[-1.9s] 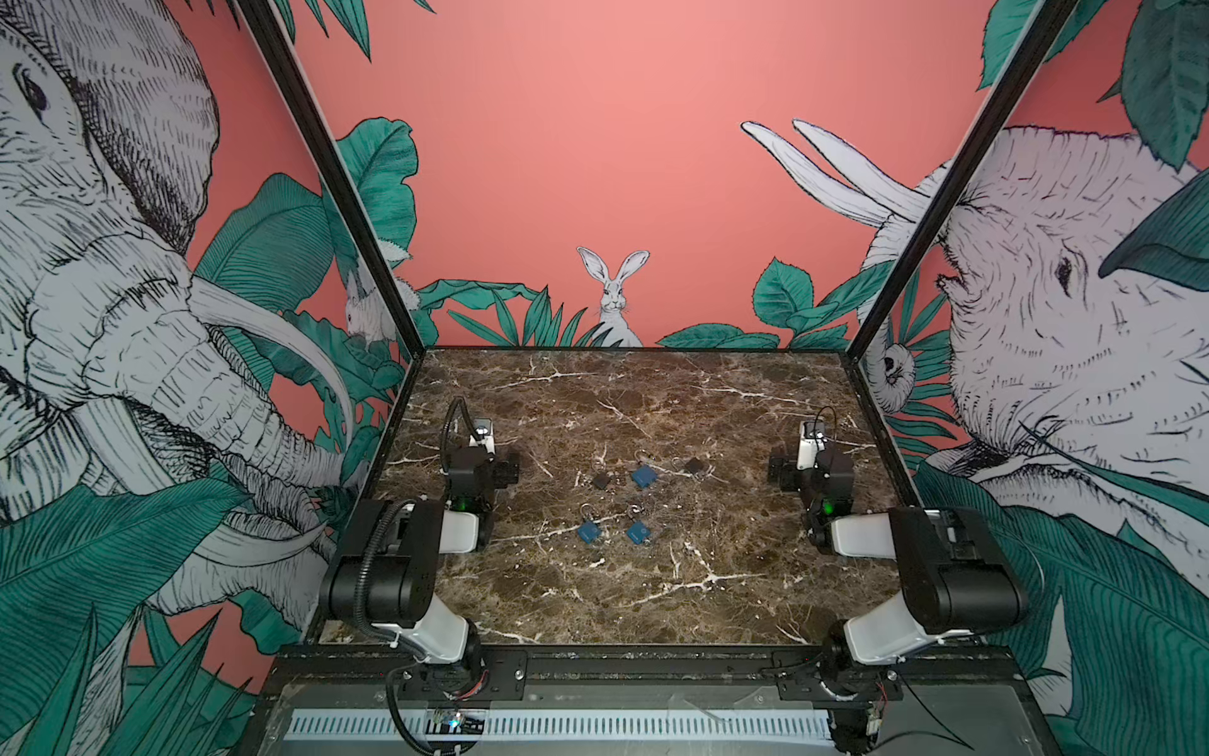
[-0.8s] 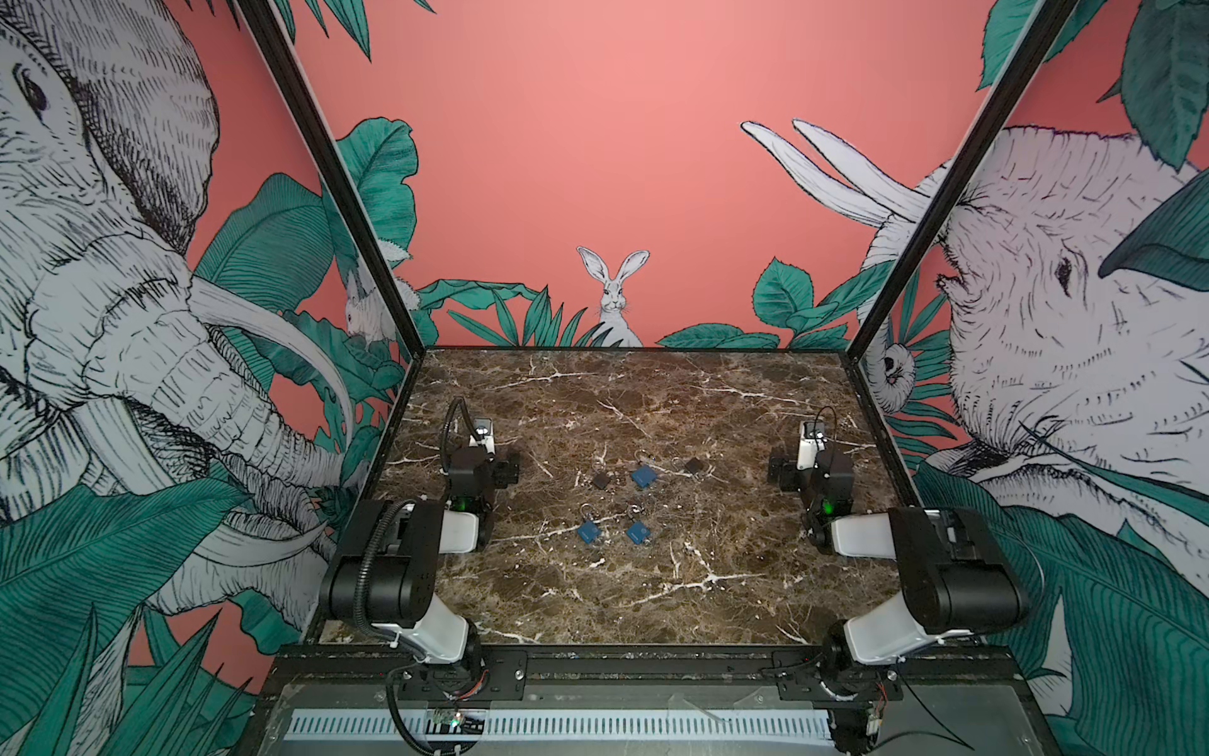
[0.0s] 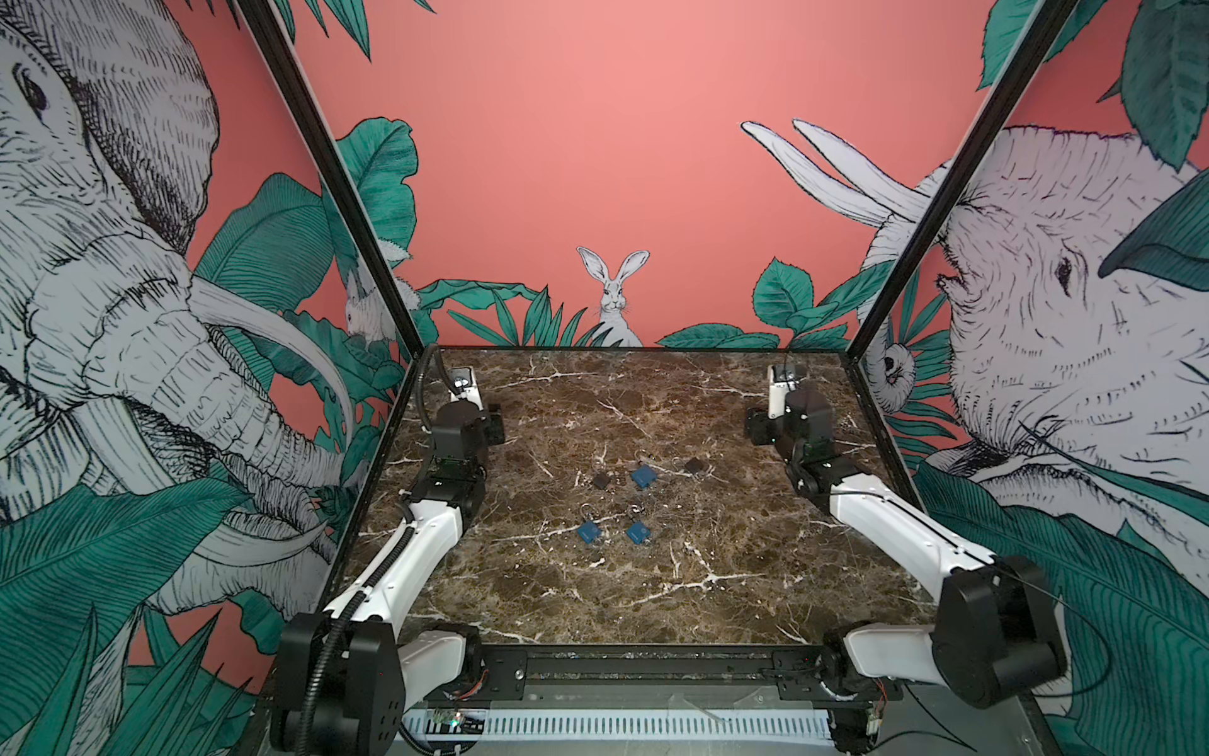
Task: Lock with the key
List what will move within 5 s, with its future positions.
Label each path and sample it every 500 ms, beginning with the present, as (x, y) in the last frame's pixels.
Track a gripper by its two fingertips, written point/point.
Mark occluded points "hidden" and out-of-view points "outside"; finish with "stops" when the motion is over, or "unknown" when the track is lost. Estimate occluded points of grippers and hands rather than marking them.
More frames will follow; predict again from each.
robot's left gripper: (461, 400)/(489, 397) (512, 430)/(533, 429) (519, 431)/(539, 430) (520, 432)/(539, 430) (520, 432)/(539, 430) (517, 430)/(537, 429) (516, 429)/(536, 428) (517, 429)/(536, 428) (562, 435)/(576, 436) (603, 438)/(615, 439) (637, 440)/(648, 441)
robot's right gripper: (744, 403)/(778, 401) (697, 452)/(716, 447) (687, 463)/(704, 458) stops

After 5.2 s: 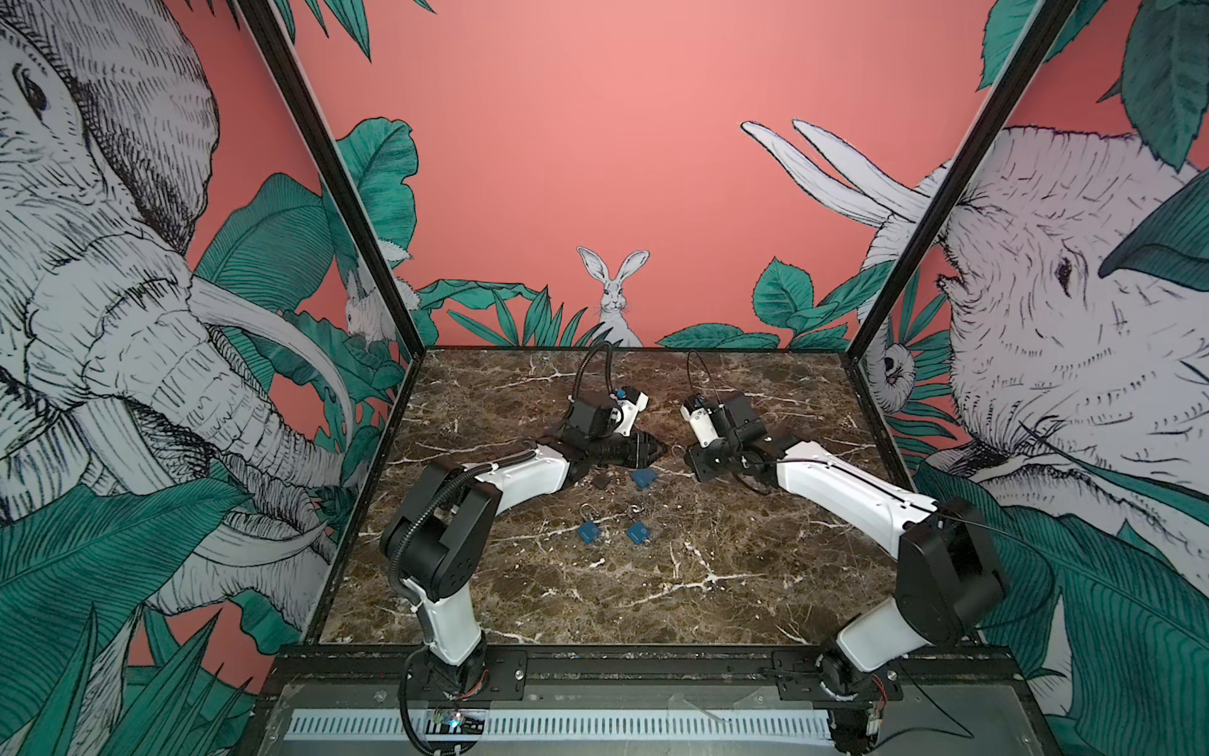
small black padlock: (686, 452) (686, 452) (686, 452) (686, 452) (685, 451) (680, 442) (673, 428) stops
robot's left gripper: (654, 446)/(664, 447) (670, 450)/(678, 450) (676, 448)/(677, 448) (679, 446)/(680, 446) (679, 446)/(680, 446) (676, 436)/(677, 436) (667, 421)/(668, 421) stops
robot's right gripper: (685, 459)/(695, 455) (684, 460)/(694, 456) (683, 460)/(694, 456) (684, 459)/(694, 456) (684, 461)/(696, 456) (683, 465)/(705, 457) (679, 463)/(696, 456) (674, 440)/(687, 434) (669, 434)/(679, 430) stops

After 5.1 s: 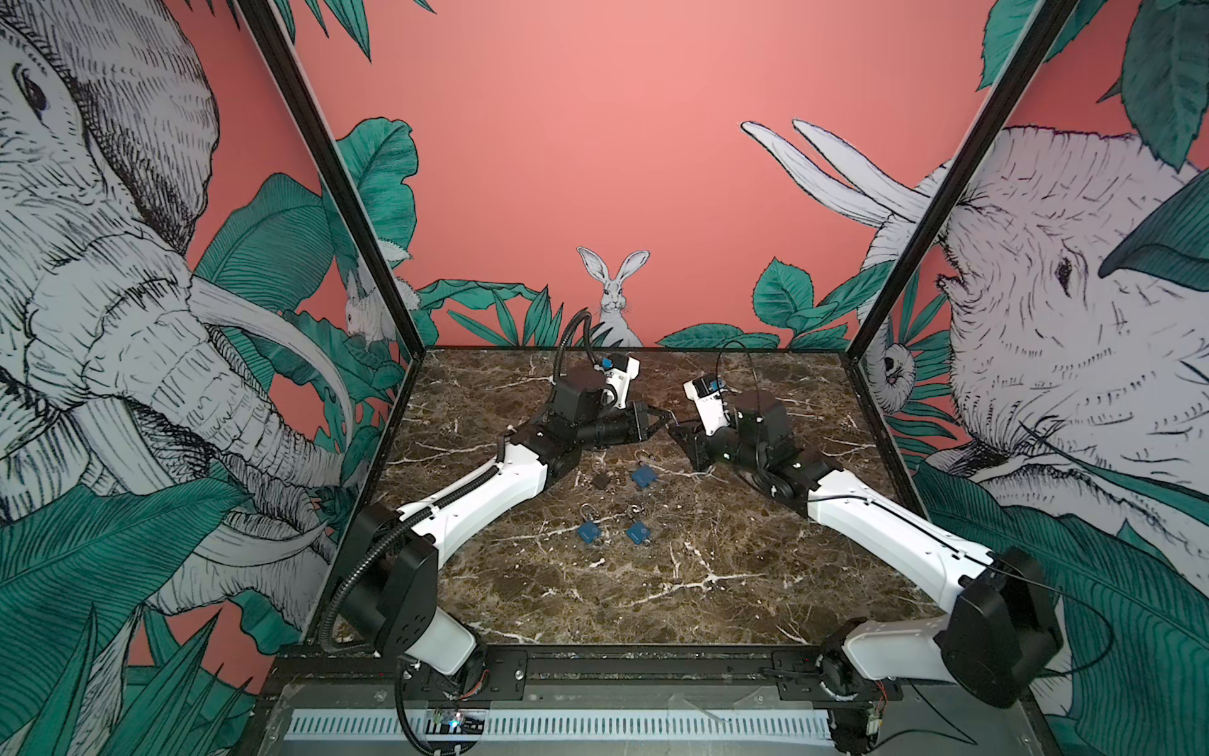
small black padlock: (671, 421) (664, 418) (658, 414) (656, 420) (657, 434) (657, 448) (658, 449) (659, 451) (658, 452) (656, 458) (654, 464)
small silver key: (676, 433) (675, 429) (673, 425) (672, 433) (671, 450) (671, 467) (672, 469) (673, 474) (673, 479) (673, 485) (671, 489)
robot's left gripper: (666, 415)/(667, 414) (665, 412)/(666, 412) (662, 412)/(663, 412) (629, 403)/(639, 405) (643, 436)/(648, 439) (648, 442)/(652, 444) (652, 445)/(653, 445) (653, 447)/(653, 448) (653, 449)/(654, 450) (654, 457)/(654, 457) (652, 465)/(652, 466)
robot's right gripper: (669, 430)/(675, 427) (668, 431)/(671, 430) (669, 435)/(671, 434) (672, 455)/(674, 454) (663, 471)/(664, 471) (661, 469)/(662, 469) (661, 470)/(661, 469) (660, 473)/(660, 473) (658, 472)/(659, 472) (658, 476)/(659, 476) (657, 481)/(658, 482)

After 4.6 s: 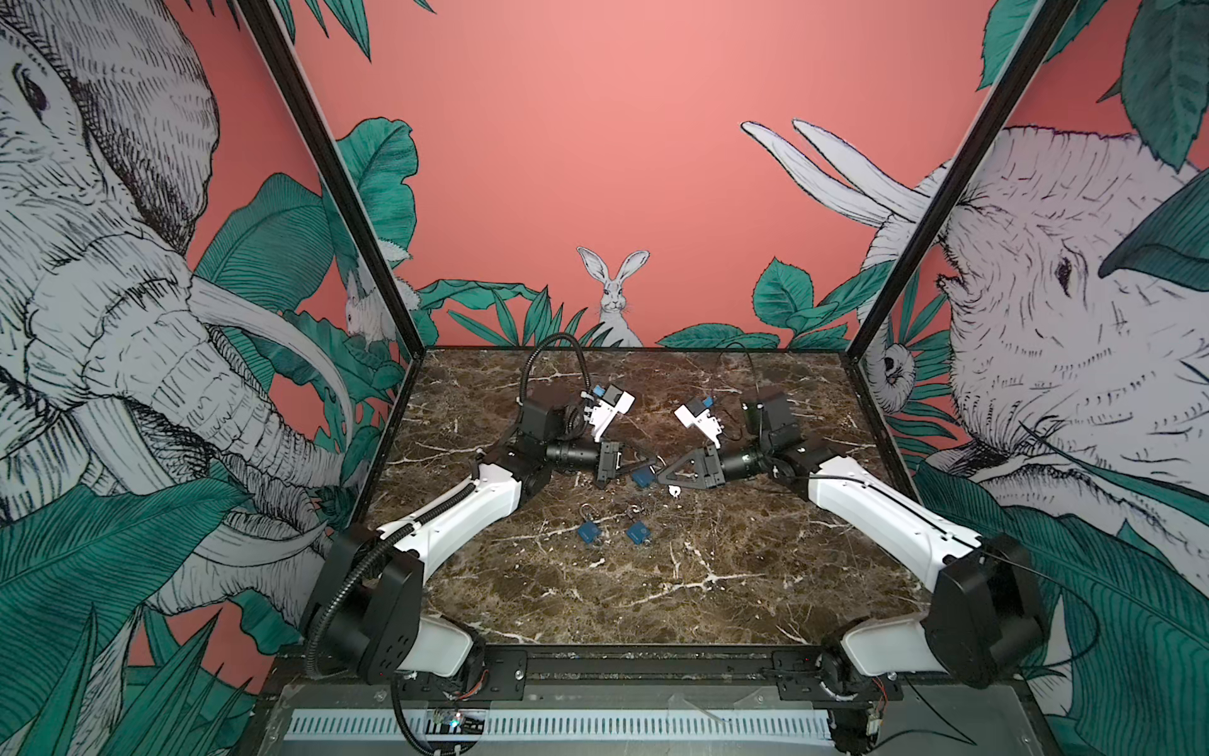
small black padlock: (656, 461) (654, 465) (654, 465) (654, 465) (654, 459) (654, 454) (654, 450) (654, 446) (654, 440) stops
small silver key: (673, 488) (671, 490) (671, 489) (671, 487) (669, 482) (667, 477) (666, 470) (665, 463) (667, 459) stops
robot's left gripper: (653, 462)/(654, 462) (651, 465)/(651, 466) (652, 467)/(652, 468) (653, 469)/(654, 469) (653, 454)/(654, 454) (654, 451)/(656, 452) (656, 452)/(656, 453) (655, 441)/(656, 441) (653, 431)/(654, 431) stops

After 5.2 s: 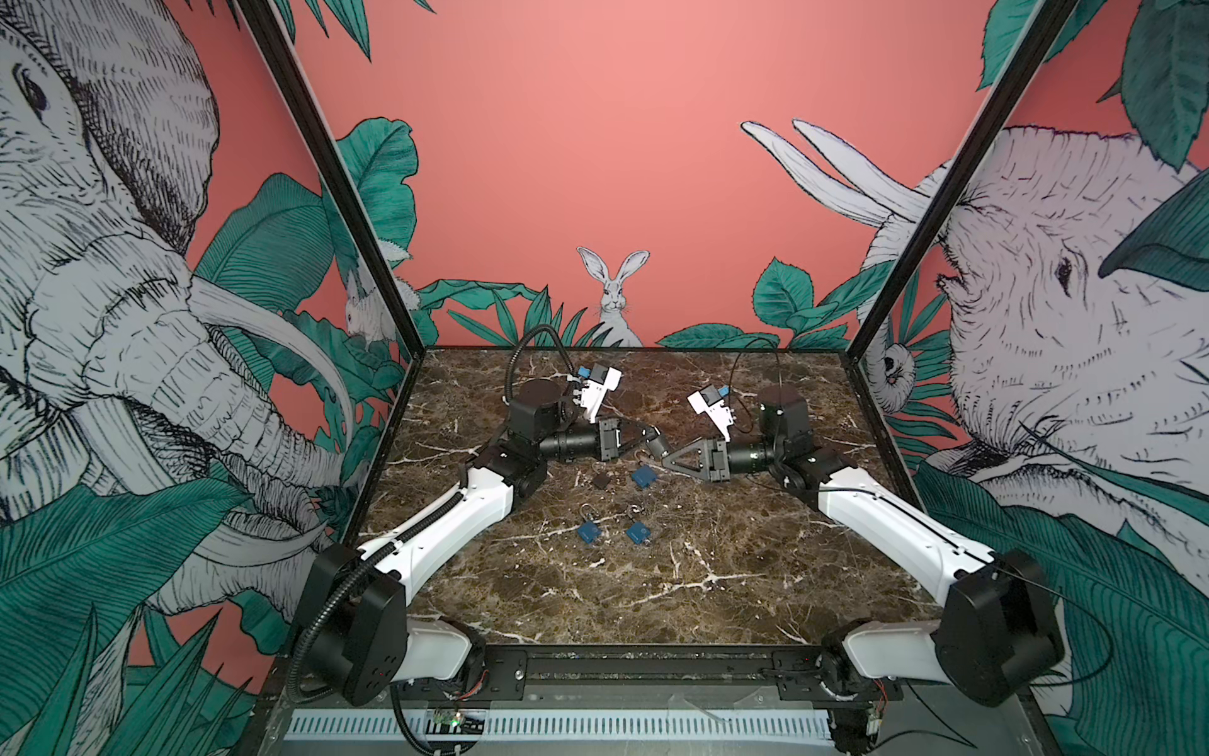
small black padlock: (650, 435) (650, 433) (648, 428) (648, 424) (646, 421) (644, 420) (644, 420) (629, 404) (607, 381) (614, 393) (629, 414)
small silver key: (661, 450) (661, 448) (659, 442) (659, 438) (659, 434) (659, 433) (659, 433) (646, 417) (624, 390) (631, 403) (646, 426)
robot's left gripper: (650, 429)/(651, 429) (647, 424)/(648, 424) (647, 420)/(647, 420) (645, 416)/(645, 416) (641, 413)/(641, 413) (641, 412)/(642, 412) (640, 413)/(640, 413) (635, 412)/(635, 412) (592, 368)/(593, 368) (609, 391)/(610, 390) (624, 408)/(624, 407)
robot's right gripper: (664, 464)/(664, 463) (665, 460)/(665, 460) (666, 458)/(666, 458) (666, 454)/(667, 453) (667, 452)/(667, 451) (669, 451)/(669, 451) (670, 453)/(670, 452) (669, 452)/(669, 451) (676, 482)/(676, 482) (671, 457)/(676, 453) (657, 443)/(662, 439)

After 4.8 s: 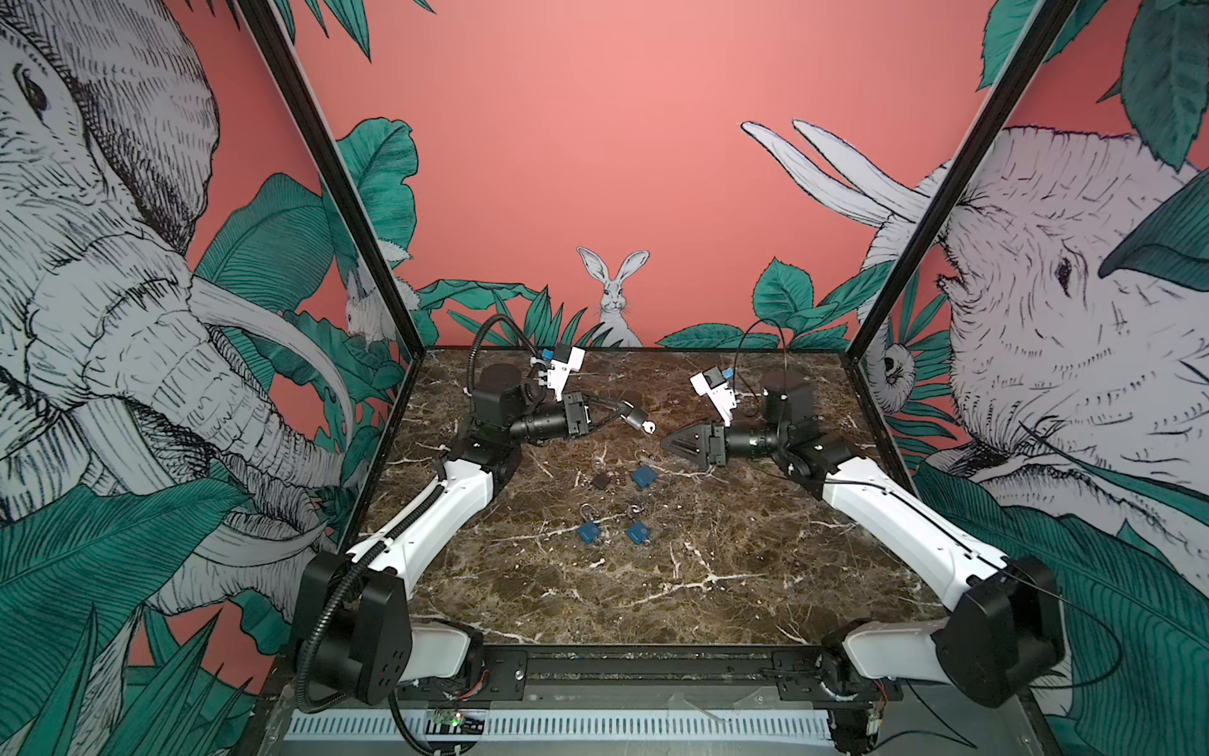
small black padlock: (629, 414) (630, 415) (630, 415) (631, 415) (632, 412) (658, 427) (700, 454) (725, 473) stops
small silver key: (646, 425) (646, 427) (646, 429) (649, 433) (664, 445) (697, 455) (741, 465) (764, 478) (754, 480) hidden hidden
robot's left gripper: (622, 406)/(622, 406) (627, 411)/(628, 411) (628, 411)/(629, 411) (626, 408)/(626, 408) (612, 393)/(613, 392) (665, 434)/(666, 433) (714, 455)/(715, 454) (724, 465)/(725, 465) (713, 467)/(723, 466) (683, 425)/(694, 422) (673, 406)/(684, 403)
robot's right gripper: (661, 445)/(666, 441) (653, 439)/(656, 436) (652, 435)/(652, 435) (652, 439)/(652, 439) (662, 458)/(662, 458) (724, 458)/(724, 458) (761, 462)/(761, 462) (762, 480)/(762, 480) (754, 484)/(754, 484) (738, 469)/(738, 469) (732, 471)/(736, 472)

